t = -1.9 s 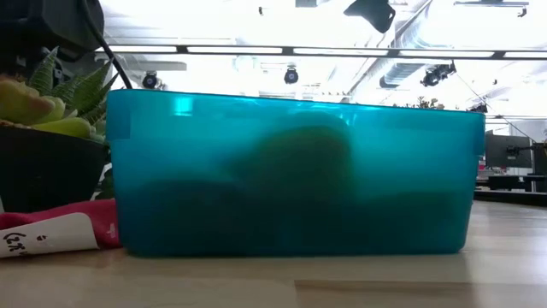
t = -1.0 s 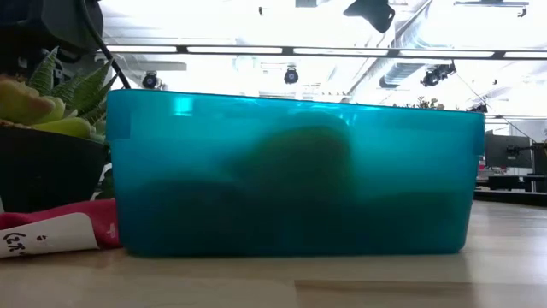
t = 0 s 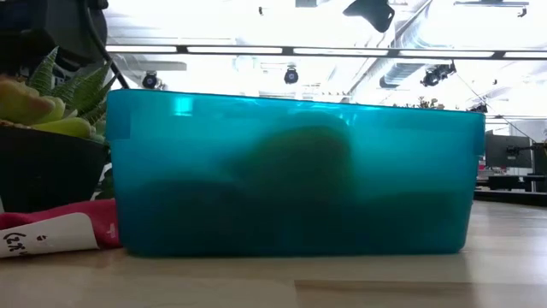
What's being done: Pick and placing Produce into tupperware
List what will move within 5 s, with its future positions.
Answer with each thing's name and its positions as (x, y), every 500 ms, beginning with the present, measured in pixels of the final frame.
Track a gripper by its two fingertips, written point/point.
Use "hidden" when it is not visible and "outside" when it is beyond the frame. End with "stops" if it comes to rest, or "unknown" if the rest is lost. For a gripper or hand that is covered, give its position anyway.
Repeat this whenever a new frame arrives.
robot's left gripper: (5, 189)/(38, 190) (10, 189)/(42, 189) (10, 188)/(42, 189) (16, 189)/(37, 189) (17, 188)/(36, 189) (18, 188)/(36, 189) (26, 181)/(42, 181) (75, 142)/(88, 141) (166, 112)/(175, 108) (239, 51)/(245, 38) outside

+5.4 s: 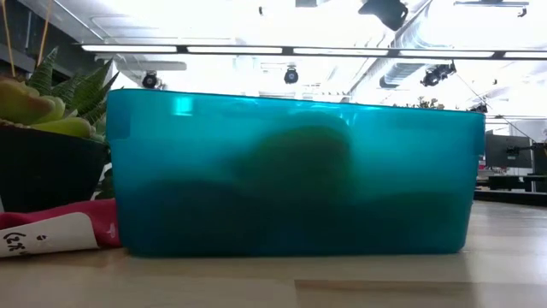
robot's left gripper: outside outside outside (322, 39)/(339, 19) (309, 97)/(326, 83) (296, 122)/(313, 112) (296, 122)/(313, 112) (299, 121)/(325, 104) (314, 104)/(344, 80) (302, 31)/(320, 16) outside
robot's right gripper: outside/(358, 12) outside/(376, 9) outside/(395, 11) outside/(395, 11) outside/(395, 11) outside/(395, 12) outside/(395, 11) outside/(395, 11) outside/(398, 11) outside/(395, 9) outside/(389, 3)

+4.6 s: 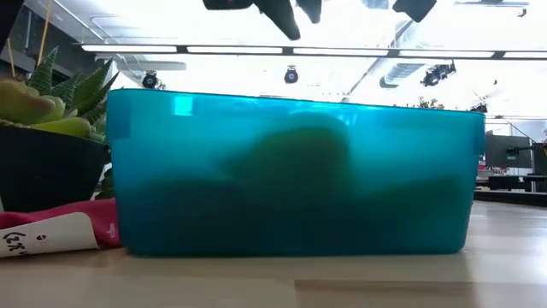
robot's left gripper: (297, 23)/(313, 10) outside outside outside outside outside outside (112, 8)/(120, 3) (117, 40)/(126, 39) (127, 66)/(135, 65) (115, 93)/(123, 93)
robot's right gripper: outside/(395, 8) outside outside outside outside outside outside (290, 3)/(290, 4) outside stops

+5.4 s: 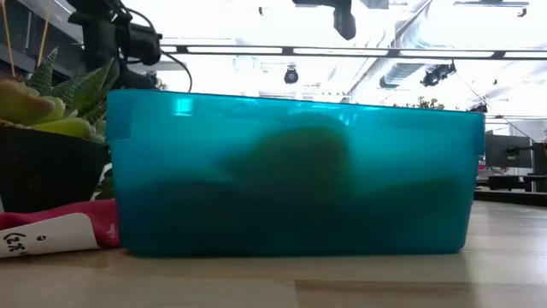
robot's left gripper: (105, 124)/(112, 123) (100, 141)/(109, 141) (104, 152)/(114, 153) (107, 158)/(119, 158) (103, 158)/(119, 158) (105, 158)/(128, 159) (91, 173)/(116, 174) (99, 175)/(123, 174) stops
robot's right gripper: outside outside outside outside (295, 1)/(295, 1) (298, 6)/(298, 6) (298, 12)/(298, 12) stops

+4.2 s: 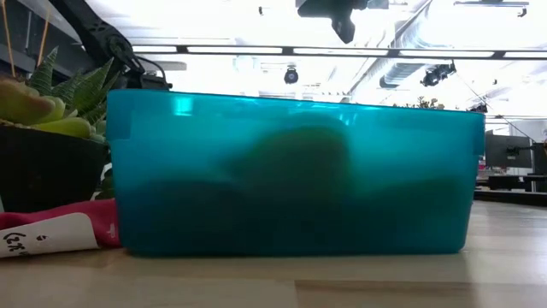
robot's left gripper: (100, 175)/(124, 174) (102, 175)/(126, 174) (97, 182)/(121, 182) (100, 182)/(122, 182) (106, 182)/(118, 182) (113, 182)/(122, 182) (117, 182)/(126, 181) (147, 178)/(155, 176) (189, 157)/(195, 152) (225, 127)/(229, 120) (247, 94)/(249, 86)
robot's right gripper: (298, 12)/(298, 12) (298, 12)/(298, 12) (298, 12)/(298, 12) (298, 12)/(298, 13) (298, 12)/(298, 13) (298, 12)/(298, 12) (298, 12)/(298, 13) (298, 12)/(298, 13) (298, 8)/(298, 9) outside outside

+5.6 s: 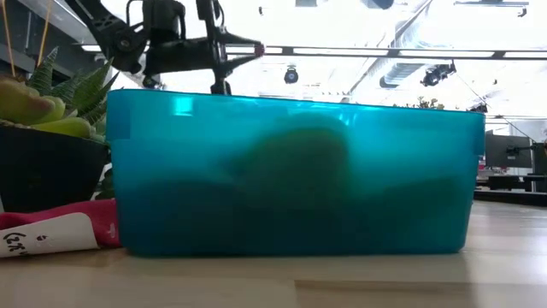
red cherry: (259, 50) hidden hidden hidden hidden hidden hidden (265, 10) (263, 54) (252, 98) (239, 128)
robot's left gripper: (261, 45)/(260, 36) outside outside outside outside outside outside outside (264, 44)/(265, 32) (247, 90)/(247, 83) (247, 106)/(247, 99)
robot's right gripper: outside outside outside outside outside (361, 2)/(361, 3) (373, 21)/(373, 21) (382, 38)/(382, 38) (382, 60)/(383, 60) (383, 67)/(383, 68) (383, 67)/(383, 68)

